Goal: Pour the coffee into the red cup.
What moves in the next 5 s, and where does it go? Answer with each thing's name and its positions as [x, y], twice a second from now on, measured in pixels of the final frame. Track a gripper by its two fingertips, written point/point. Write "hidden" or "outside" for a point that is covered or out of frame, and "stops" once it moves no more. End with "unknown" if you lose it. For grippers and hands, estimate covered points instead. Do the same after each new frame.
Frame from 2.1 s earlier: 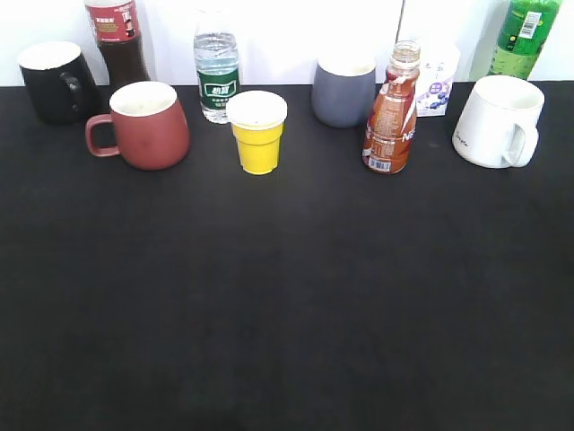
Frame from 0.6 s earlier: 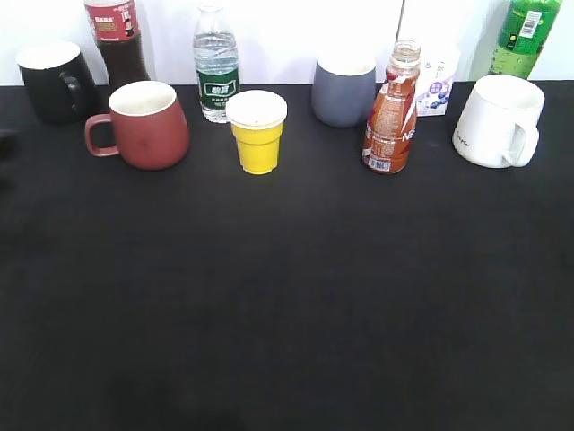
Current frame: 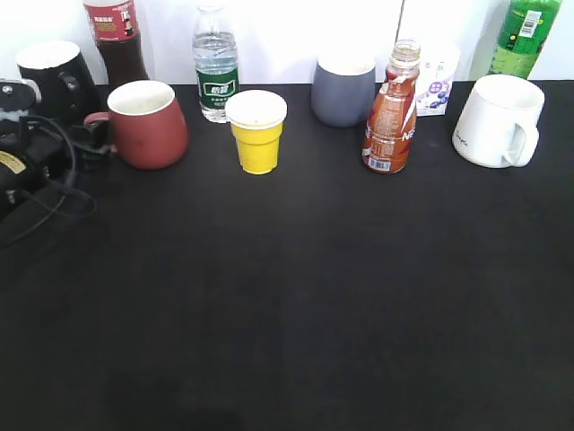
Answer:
red mug: [143, 125] [125, 120] [107, 114] [97, 125] [90, 147] [86, 161] [86, 161] [86, 161] [86, 161] [86, 161] [123, 190]
Nescafe coffee bottle: [392, 110] [392, 110] [392, 110] [392, 110] [392, 110] [392, 110] [392, 110] [392, 110] [393, 110] [401, 106] [330, 75]
robot's left gripper: [64, 130]/[101, 132] [103, 122]/[113, 123] [87, 112]/[92, 113] [18, 124]/[24, 125] [43, 131]/[49, 134] [43, 132]/[49, 134] [43, 132]/[49, 134] [43, 132]/[49, 134] [43, 131]/[49, 134] [43, 131]/[49, 134] [89, 155]/[94, 158]
robot's right gripper: outside outside outside outside outside [543, 131]/outside [399, 152]/[454, 147] [368, 140]/[419, 139] [361, 132]/[405, 131] [372, 132]/[411, 130] [287, 115]/[331, 93]

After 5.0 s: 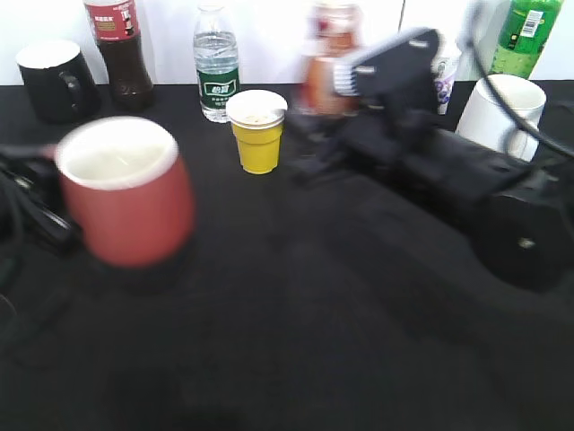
red mug: [123, 190] [145, 221] [154, 224] [155, 223] stops
Nescafe coffee bottle: [330, 75] [255, 85] [225, 95] [225, 96] [226, 94] stops
robot's left gripper: [89, 155]/[94, 158] [119, 178]/[124, 182] [120, 166]/[127, 171] [121, 156]/[128, 162] [123, 158]/[130, 164] [123, 153]/[130, 159] stops
robot's right gripper: [287, 115]/[331, 93] [235, 116]/[259, 63] [244, 117]/[254, 59] [247, 108]/[249, 49] [253, 93]/[254, 34] [257, 89]/[256, 31] [256, 86]/[256, 27] stops

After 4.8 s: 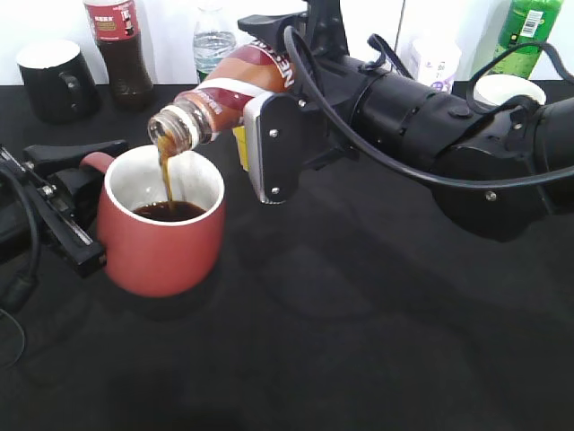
red mug: [158, 221] [158, 221] [158, 221] [158, 222] [159, 223] [159, 223] [158, 221] [149, 203] [126, 170] [88, 126] [117, 118]
Nescafe coffee bottle: [229, 92] [228, 90] [228, 90] [228, 90] [228, 91] [228, 91] [228, 89] [237, 71] [272, 38] [274, 42] [275, 43]
robot's left gripper: [123, 153]/[131, 159] [123, 153]/[131, 159] [123, 154]/[131, 160] [123, 154]/[131, 160] [123, 154]/[131, 160] [124, 154]/[131, 161] [124, 154]/[131, 161] [111, 141]/[120, 147] [69, 120]/[80, 124] [2, 99]/[14, 99] [83, 100]/[93, 101]
robot's right gripper: [258, 83]/[255, 25] [258, 81]/[254, 22] [257, 80]/[254, 21] [258, 80]/[253, 22] [258, 79]/[253, 21] [258, 78]/[252, 20] [258, 78]/[252, 20] [252, 79]/[259, 19] [232, 63]/[278, 38] [233, 63]/[278, 39] [236, 74]/[280, 48]

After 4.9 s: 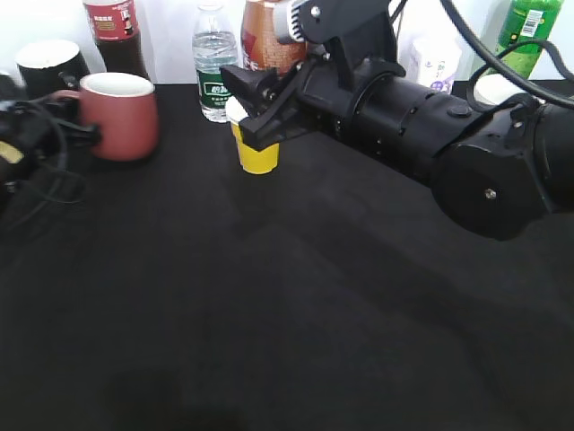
red mug: [115, 117] [126, 122] [133, 125] stops
Nescafe coffee bottle: [274, 43] [280, 40] [283, 38] [353, 31] [395, 50] [384, 97] [380, 102] [376, 108] stops
robot's left gripper: [71, 100]/[82, 100] [90, 104]/[107, 104] [80, 127]/[109, 129] [38, 130]/[72, 133] [63, 124]/[98, 133] [64, 130]/[99, 139] [65, 130]/[99, 140] [41, 162]/[76, 171] outside outside outside
robot's right gripper: [234, 74]/[279, 49] [244, 68]/[289, 44] [244, 68]/[289, 44] [254, 75]/[299, 55] [371, 75]/[414, 67] [352, 123]/[389, 117] [348, 135]/[393, 128] [376, 185]/[422, 174] [499, 223]/[558, 200] outside outside

